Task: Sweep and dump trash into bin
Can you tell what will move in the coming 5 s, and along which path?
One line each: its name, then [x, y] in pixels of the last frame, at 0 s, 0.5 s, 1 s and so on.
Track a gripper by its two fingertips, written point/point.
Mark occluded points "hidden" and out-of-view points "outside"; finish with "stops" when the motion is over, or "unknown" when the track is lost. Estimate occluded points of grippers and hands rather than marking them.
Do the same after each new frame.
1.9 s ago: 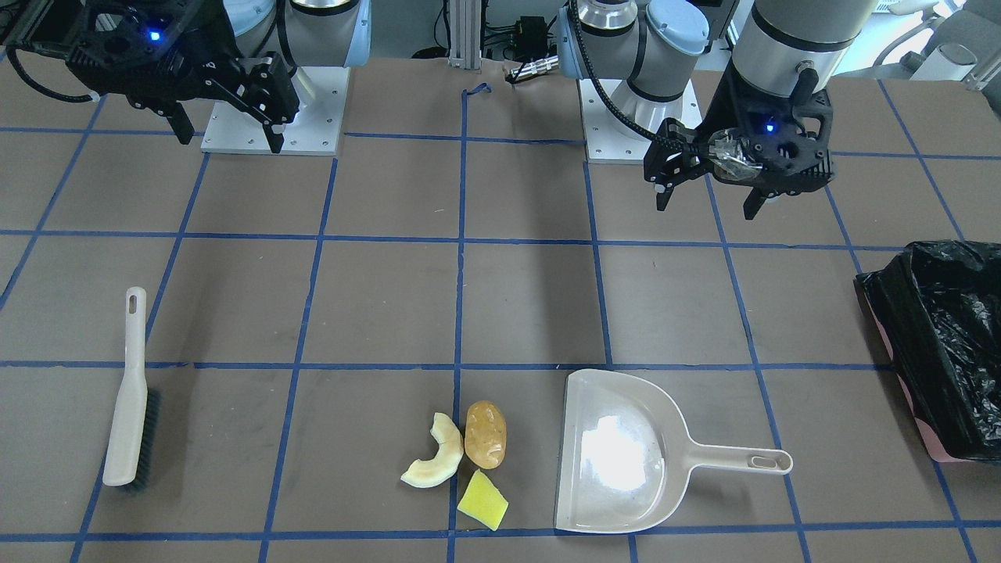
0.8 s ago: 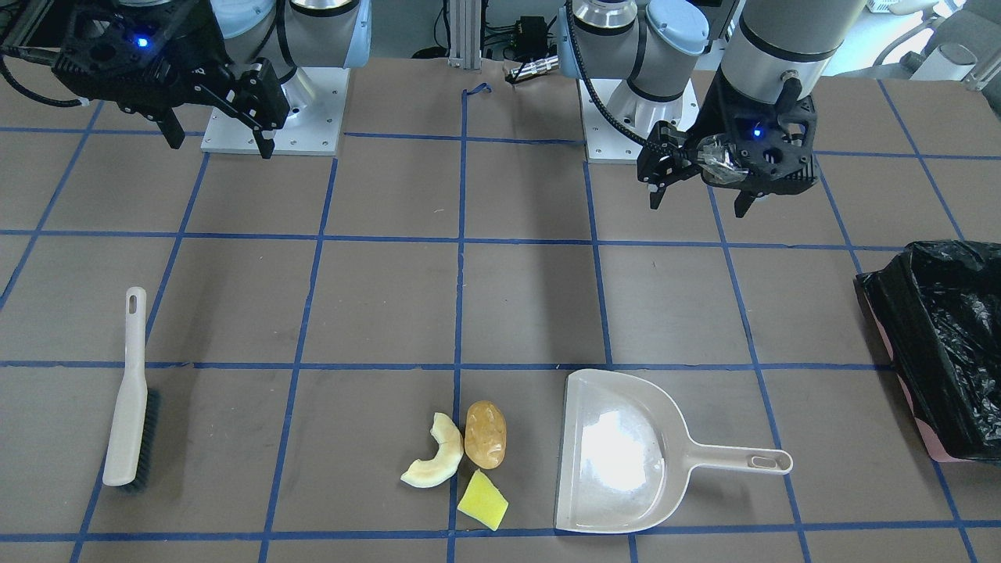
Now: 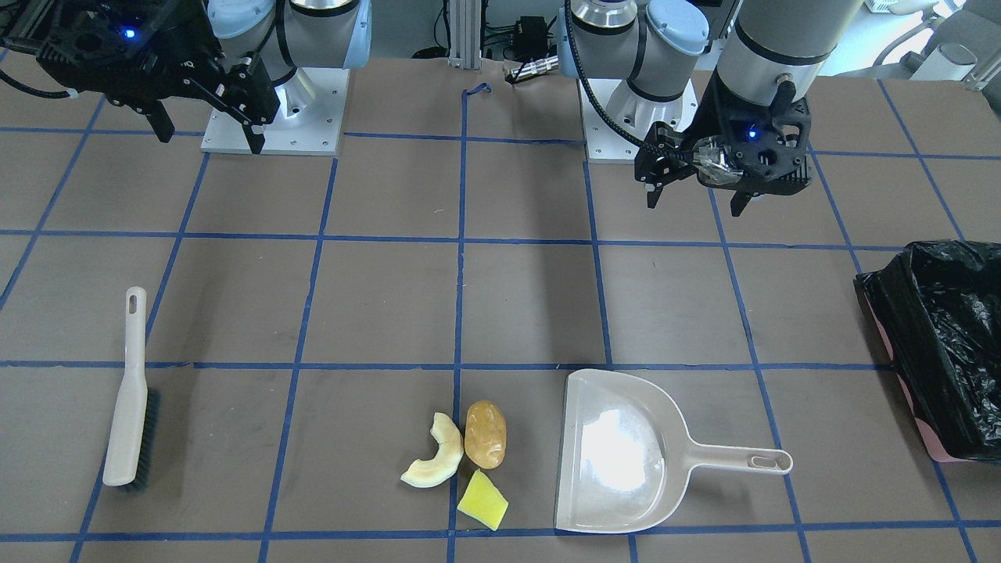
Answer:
robot's left gripper: [728, 212]/[651, 204] [726, 217]/[650, 209] [737, 279]/[658, 259] [735, 357]/[671, 310] [739, 406]/[691, 349] [738, 442]/[694, 382] [732, 427]/[689, 367] [782, 412]/[728, 355] [774, 428]/[734, 368] [760, 451]/[740, 387] [754, 475]/[739, 408]
robot's right gripper: [257, 149]/[173, 138] [228, 157]/[142, 149] [117, 199]/[30, 198] [121, 275]/[41, 282] [142, 313]/[71, 324] [148, 326]/[82, 336] [155, 324]/[92, 333] [154, 327]/[102, 334] [153, 328]/[112, 334] [141, 331]/[124, 334] [141, 335]/[123, 337]

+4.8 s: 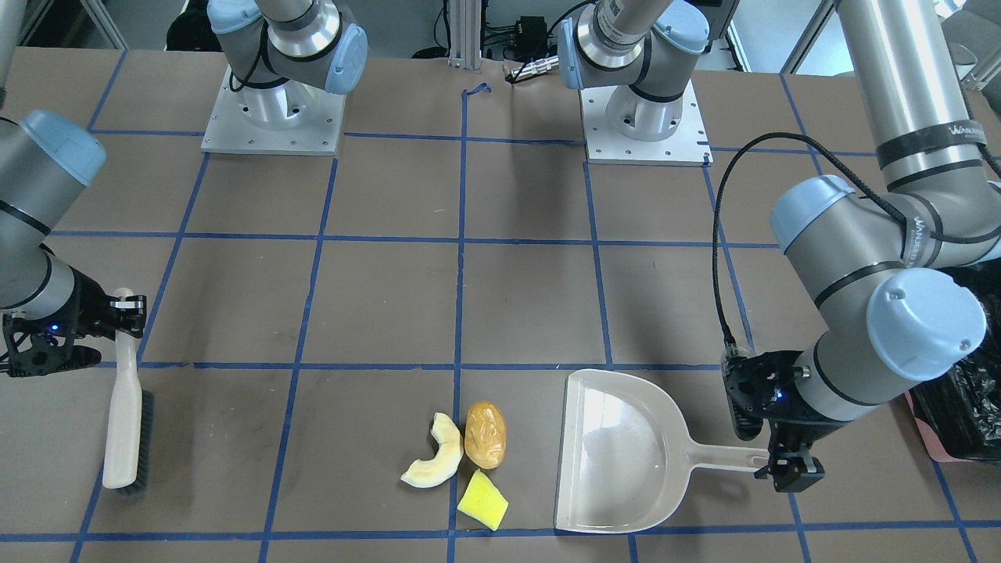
white hand brush: [125, 405] [185, 415] [244, 425] [302, 436] [357, 448] [402, 460] [459, 453] [522, 440] [567, 425] [559, 406] [549, 388]
brown potato: [485, 433] [485, 433] [485, 433] [485, 433] [485, 433] [487, 433] [516, 423] [553, 410] [582, 400] stops
pale curved melon slice: [436, 454] [436, 454] [436, 454] [436, 454] [436, 454] [442, 454] [477, 444] [521, 431] [551, 422] [535, 429] [519, 436]
yellow sponge piece: [482, 500] [482, 500] [482, 500] [482, 500] [482, 500] [482, 500] [514, 498] [558, 494] [591, 491] stops
robot's left gripper: [759, 472]/[743, 406] [750, 473]/[736, 408] [744, 475]/[729, 411] [738, 473]/[727, 420] [734, 468]/[729, 444] [732, 470]/[728, 447] [723, 471]/[719, 448] stops
robot's right gripper: [139, 332]/[121, 335] [181, 343]/[164, 344] [270, 346]/[252, 344] [336, 360]/[318, 361] [375, 371]/[357, 372] [416, 383]/[399, 383] [466, 374]/[450, 373] [531, 359]/[515, 358] [583, 343]/[567, 341] [593, 329]/[576, 327] [566, 304]/[549, 302]

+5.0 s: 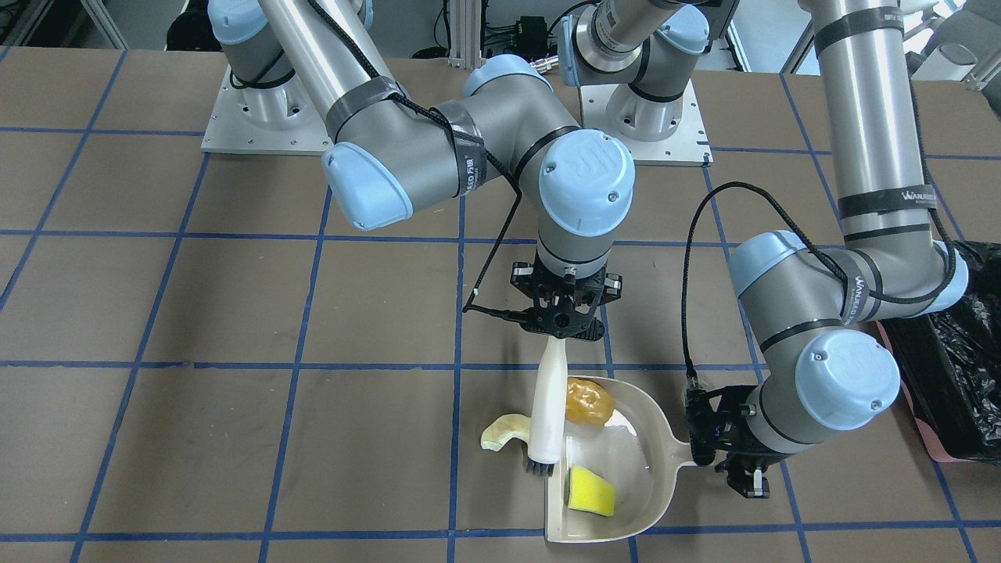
white hand brush: [551, 388] [474, 381] [482, 384] [500, 389] [517, 393] [525, 393] [533, 394] [496, 391] [374, 382] [253, 374] [162, 372]
white dustpan: [627, 458] [627, 458] [628, 460] [628, 461] [629, 463] [628, 462] [628, 462] [654, 453] [732, 429] [809, 406] [887, 380]
brown potato: [582, 400] [582, 400] [582, 402] [583, 404] [585, 405] [595, 408] [605, 411] [638, 405] [715, 381] [791, 357] [869, 330]
pale curved melon slice: [519, 436] [519, 436] [528, 437] [539, 438] [550, 440] [567, 446] [585, 451] [623, 447] [700, 424] [777, 401] [859, 375]
yellow sponge piece: [591, 491] [591, 491] [592, 493] [593, 494] [595, 496] [598, 498] [600, 501] [630, 494] [710, 471] [789, 448] [873, 421]
robot's left gripper: [718, 469]/[714, 446] [718, 468]/[714, 445] [721, 473]/[717, 449] [720, 472]/[717, 449] [720, 472]/[717, 449] [720, 472]/[716, 449] [720, 472]/[716, 449] [718, 472]/[714, 449] [741, 469]/[736, 446] [868, 440]/[861, 416] outside/[994, 378]
robot's right gripper: [568, 305]/[550, 302] [500, 300]/[484, 295] [488, 301]/[473, 296] [517, 311]/[502, 306] [549, 326]/[534, 321] [592, 335]/[576, 331] [594, 327]/[578, 323] [533, 316]/[517, 311] [394, 303]/[377, 300] [261, 286]/[243, 282] [193, 300]/[175, 298]

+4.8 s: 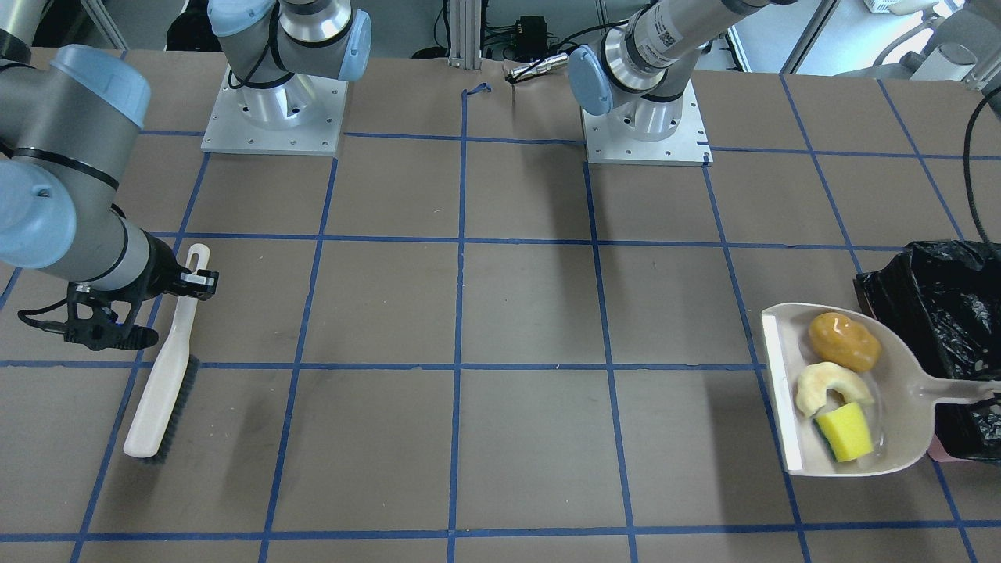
white hand brush: [169, 368] [146, 382] [129, 394] [122, 403] stops
white dustpan: [863, 389] [940, 359] [993, 333] [999, 314] [999, 298] [998, 282] [998, 271] [998, 264] hidden hidden hidden
brown potato: [845, 341] [926, 305] [981, 281] hidden hidden hidden [995, 298] [984, 371] [982, 387] stops
pale curved melon slice: [831, 385] [923, 353] [984, 332] hidden hidden hidden hidden [995, 327] [981, 330] [964, 335] [953, 338]
yellow sponge piece: [845, 432] [938, 396] [999, 372] hidden hidden hidden hidden hidden hidden hidden hidden
robot's left gripper: [966, 413]/[957, 389] outside outside outside outside outside outside outside outside outside outside
robot's right gripper: [205, 293]/[187, 291] [170, 315]/[152, 314] [156, 321]/[138, 320] [149, 329]/[131, 328] [148, 334]/[130, 334] [158, 338]/[107, 336] [138, 324]/[67, 320] [133, 260]/[56, 251] [187, 228]/[107, 219] [269, 221]/[191, 212] [288, 192]/[208, 193]

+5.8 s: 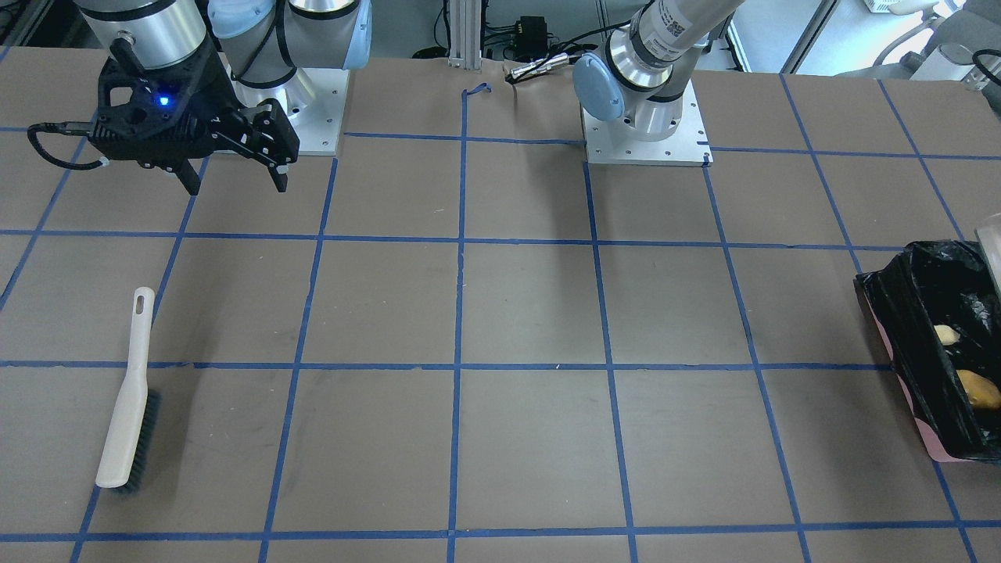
white dustpan: [998, 263] [997, 276] [997, 292] [998, 314] [938, 347] [850, 386] [762, 425] [722, 442] [687, 456] [664, 463] [659, 461]
robot's left gripper: outside outside outside outside outside outside [883, 453]/[876, 427] [808, 470]/[804, 445] [779, 478]/[774, 454] [753, 476]/[749, 452] [743, 470]/[740, 447]
robot's right gripper: [282, 188]/[201, 190] [275, 187]/[195, 188] [271, 177]/[193, 174] [268, 175]/[190, 171] stops

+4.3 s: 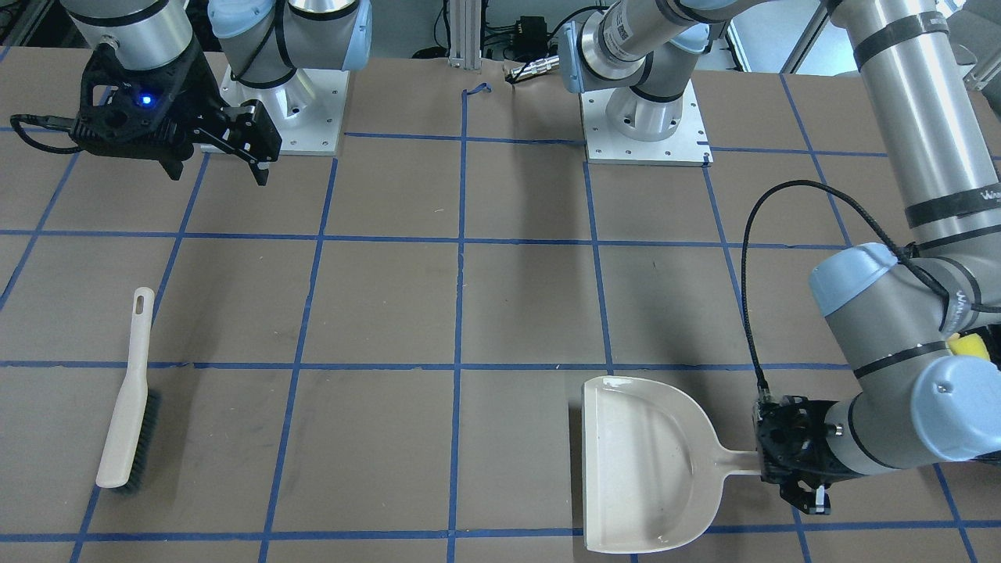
robot's left gripper: [760, 477]/[756, 453] [747, 473]/[744, 449] [744, 471]/[741, 448] [756, 486]/[746, 431] [737, 454]/[718, 397] [739, 383]/[704, 328] [736, 286]/[682, 241] [749, 220]/[669, 193] [755, 208]/[671, 193] [752, 213]/[669, 199] [739, 217]/[658, 203]

